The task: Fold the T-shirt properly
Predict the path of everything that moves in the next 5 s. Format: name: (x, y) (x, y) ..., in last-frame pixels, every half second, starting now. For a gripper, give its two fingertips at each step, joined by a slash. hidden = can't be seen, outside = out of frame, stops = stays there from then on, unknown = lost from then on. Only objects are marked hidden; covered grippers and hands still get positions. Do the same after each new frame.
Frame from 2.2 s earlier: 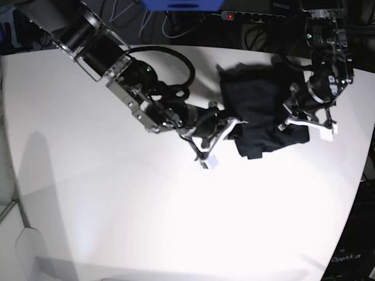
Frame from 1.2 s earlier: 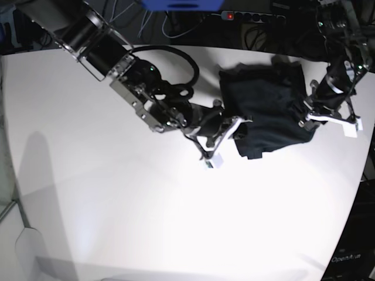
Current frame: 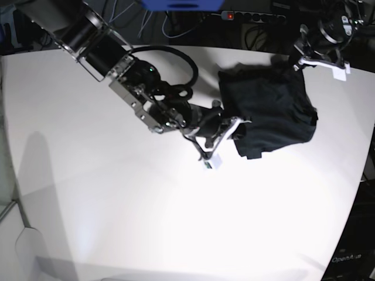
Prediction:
black folded T-shirt: (267, 109) (267, 109) (267, 109) (267, 109) (267, 109) (268, 106) (268, 104) (264, 106) (259, 105) stops
robot's left gripper: (293, 66)/(293, 66) (279, 50)/(279, 50) (284, 57)/(284, 57) (290, 53)/(290, 53) (286, 60)/(286, 60) (292, 65)/(292, 65) (306, 89)/(306, 89) (314, 110)/(314, 110) (311, 127)/(311, 127) (312, 94)/(312, 94) (298, 75)/(298, 75)
robot's right gripper: (245, 133)/(244, 134) (245, 133)/(244, 133) (250, 121)/(249, 121) (261, 124)/(260, 124) (259, 148)/(258, 149) (250, 147)/(250, 148) (242, 136)/(241, 136) (221, 133)/(221, 133) (205, 141)/(205, 142) (213, 153)/(212, 153) (213, 154)/(212, 154)

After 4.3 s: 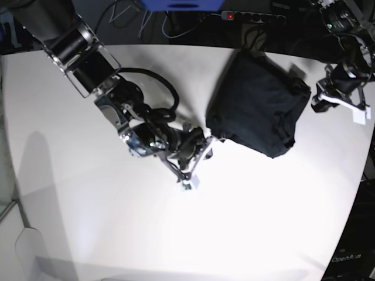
black folded T-shirt: (258, 105) (258, 105) (258, 105) (256, 107) (250, 111) (245, 113) (245, 114) (245, 114) (245, 114) (235, 128) (215, 138)
robot's left gripper: (315, 109)/(315, 110) (300, 80)/(300, 80) (302, 79)/(301, 79) (308, 103)/(308, 103) (290, 136)/(290, 136) (280, 151)/(280, 151) (301, 139)/(301, 139) (323, 91)/(323, 91) (323, 80)/(323, 80) (322, 83)/(322, 83) (322, 84)/(322, 84)
robot's right gripper: (210, 153)/(210, 153) (215, 153)/(215, 153) (221, 147)/(220, 147) (214, 132)/(213, 132) (213, 115)/(213, 115) (208, 106)/(208, 107) (224, 121)/(224, 121) (249, 119)/(249, 120) (258, 117)/(257, 117) (240, 133)/(239, 133) (204, 161)/(204, 161)

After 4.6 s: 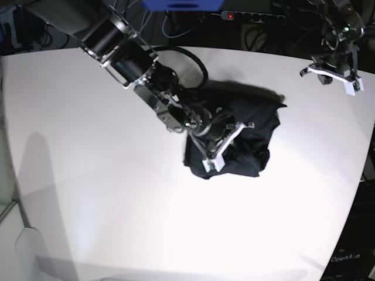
black folded T-shirt: (233, 132) (210, 139) (188, 147) (173, 153) (170, 156) (167, 159) (162, 162) (158, 165) (153, 167) stops
robot's left gripper: (322, 82)/(322, 82) (322, 84)/(322, 84) (322, 85)/(322, 85) (322, 84)/(322, 84) (321, 84)/(320, 84) (320, 83)/(320, 83) (320, 83)/(320, 83) (320, 80)/(320, 80) (321, 81)/(321, 81) (313, 76)/(313, 76) (306, 65)/(306, 65)
robot's right gripper: (233, 138)/(233, 138) (194, 165)/(194, 165) (161, 181)/(160, 181) (194, 165)/(193, 165) (213, 130)/(212, 130) (189, 132)/(188, 132) (178, 136)/(178, 136) (178, 137)/(177, 137) (168, 139)/(168, 139) (143, 134)/(142, 134) (111, 104)/(110, 104)

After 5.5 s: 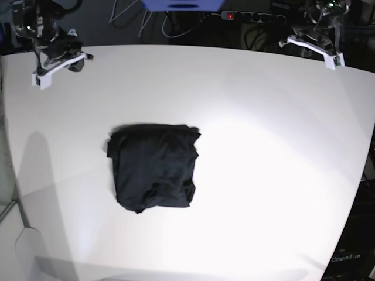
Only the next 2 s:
robot's left gripper: (302, 53)/(302, 53) (300, 38)/(300, 38) (279, 19)/(279, 19) (253, 8)/(252, 8) (238, 7)/(238, 7)
robot's right gripper: (83, 70)/(83, 70) (66, 23)/(66, 22) outside outside outside

